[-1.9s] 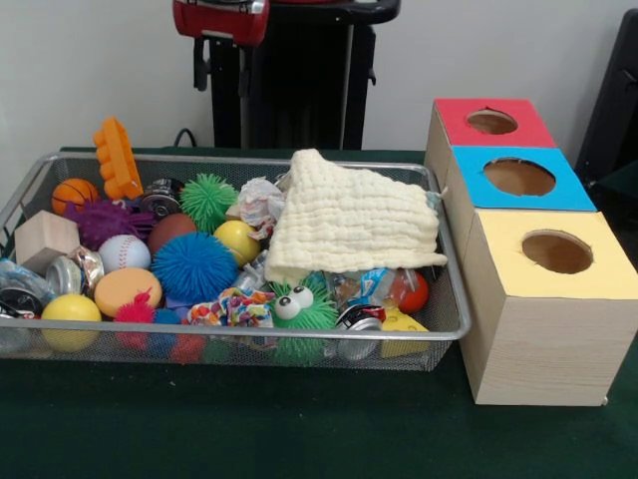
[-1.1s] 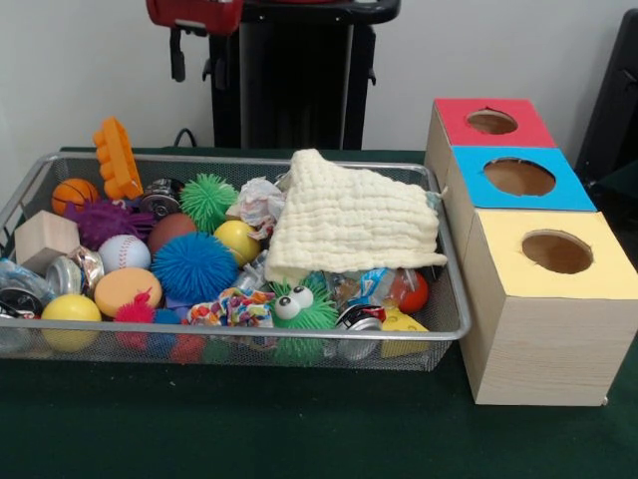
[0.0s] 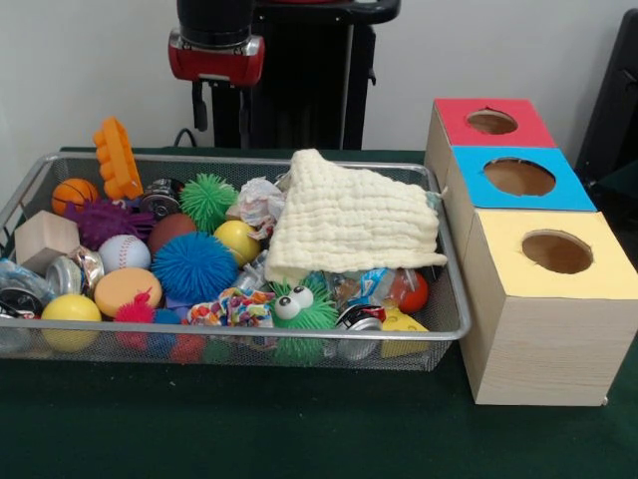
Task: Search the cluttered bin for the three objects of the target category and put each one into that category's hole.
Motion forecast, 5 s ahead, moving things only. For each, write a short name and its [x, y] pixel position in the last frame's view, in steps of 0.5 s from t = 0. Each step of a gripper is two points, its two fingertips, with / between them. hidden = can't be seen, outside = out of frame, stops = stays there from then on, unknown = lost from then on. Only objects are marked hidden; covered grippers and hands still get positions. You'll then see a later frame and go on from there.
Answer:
gripper: [236, 129]/[204, 126] [229, 144]/[197, 142] [215, 156]/[182, 153] [203, 167]/[167, 163] [192, 175]/[155, 170] [183, 172]/[144, 166] [191, 174]/[151, 168] [203, 178]/[161, 172] [196, 188]/[152, 182] [184, 198]/[141, 192] [166, 219]/[121, 212]

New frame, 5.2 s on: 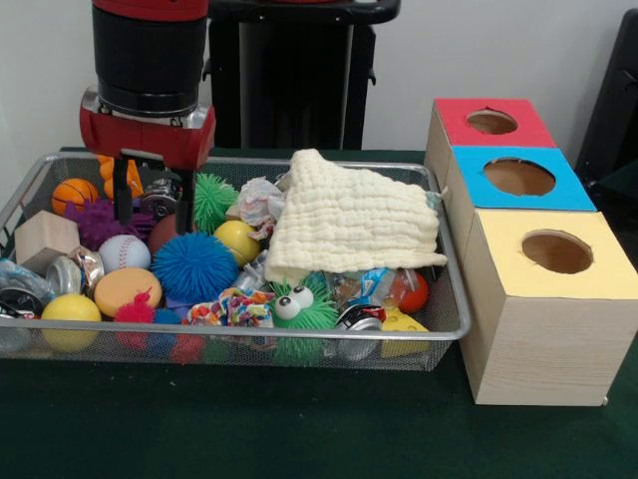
gripper: [167, 230]/[123, 223] [179, 252]/[137, 247] [198, 268]/[157, 263] [192, 276]/[151, 271] [175, 283]/[131, 277] [177, 277]/[132, 271] [177, 245]/[133, 238] [180, 233]/[135, 226] [191, 233]/[146, 227] [204, 235]/[159, 229] [210, 249]/[167, 244]

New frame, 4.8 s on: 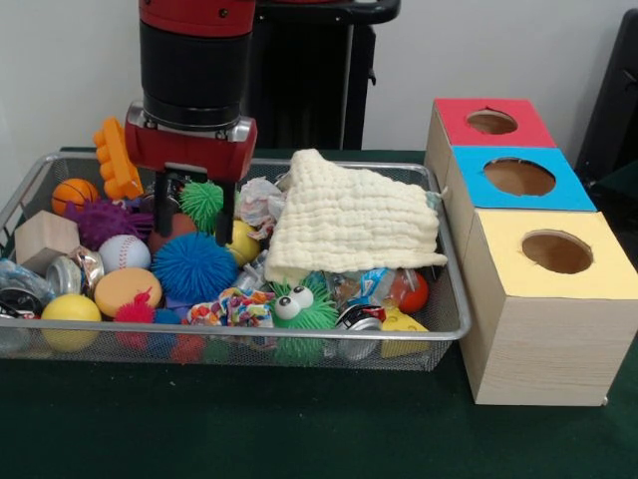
gripper: [209, 244]/[165, 238] [212, 263]/[169, 258] [211, 275]/[169, 270] [207, 285]/[167, 280] [212, 291]/[172, 286] [216, 288]/[178, 284] [209, 264]/[172, 260] [202, 251]/[166, 246] [207, 252]/[171, 247] [224, 262]/[188, 258] [220, 270]/[185, 266]

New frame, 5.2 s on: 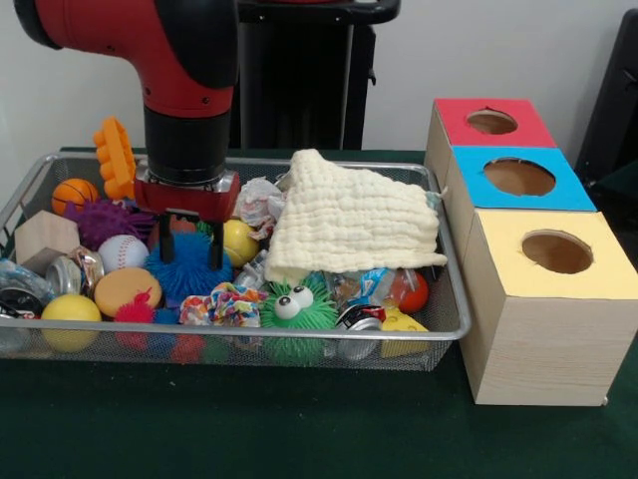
blue spiky puffer ball: [189, 266] [186, 265] [188, 265] [193, 265] [194, 269] [194, 271] [194, 271] [184, 226] [174, 170] [192, 136] [257, 131]
gripper: [204, 268]/[169, 264] [185, 265]/[150, 260] [192, 267]/[158, 263] [205, 271]/[171, 267] [206, 281]/[172, 277] [188, 283]/[188, 283] [187, 283]/[187, 283] [174, 256]/[174, 256] [162, 166]/[162, 166] [162, 129]/[162, 129] [249, 129]/[249, 129]

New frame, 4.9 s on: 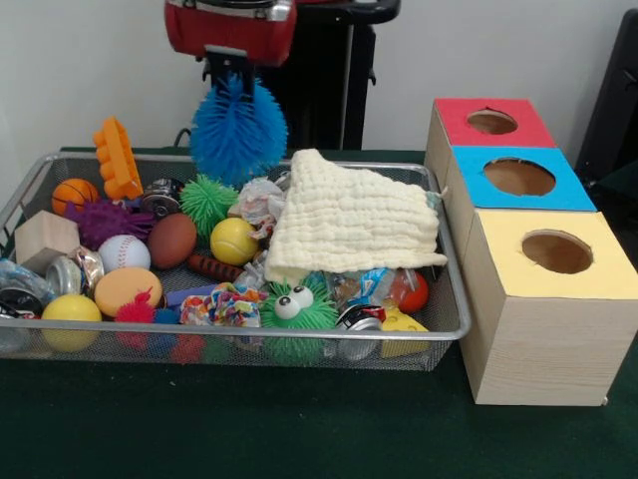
blue spiky puffer ball: [238, 131] [319, 133] [338, 132] [305, 135] [224, 133] [122, 122] [62, 119] [37, 123] [82, 160] [137, 207] [140, 209]
gripper: [227, 128]/[227, 128] [318, 130]/[318, 130] [336, 129]/[336, 129] [304, 132]/[304, 132] [213, 132]/[213, 132] [99, 119]/[99, 119] [43, 118]/[43, 118] [20, 122]/[20, 122] [54, 133]/[23, 128] [76, 137]/[35, 130] [111, 142]/[69, 136]

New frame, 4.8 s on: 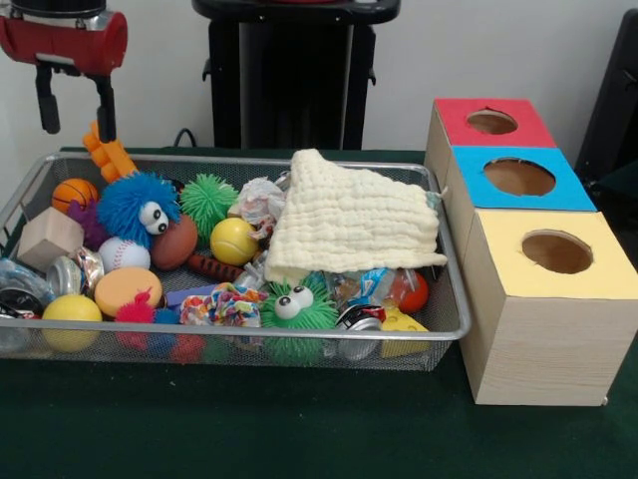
gripper: [87, 138]/[45, 132] [132, 145]/[89, 140] [166, 158]/[123, 154] [184, 185]/[143, 183] [195, 216]/[155, 215] [196, 235]/[157, 234] [181, 260]/[142, 259] [168, 297]/[126, 295] [170, 324]/[128, 322] stops

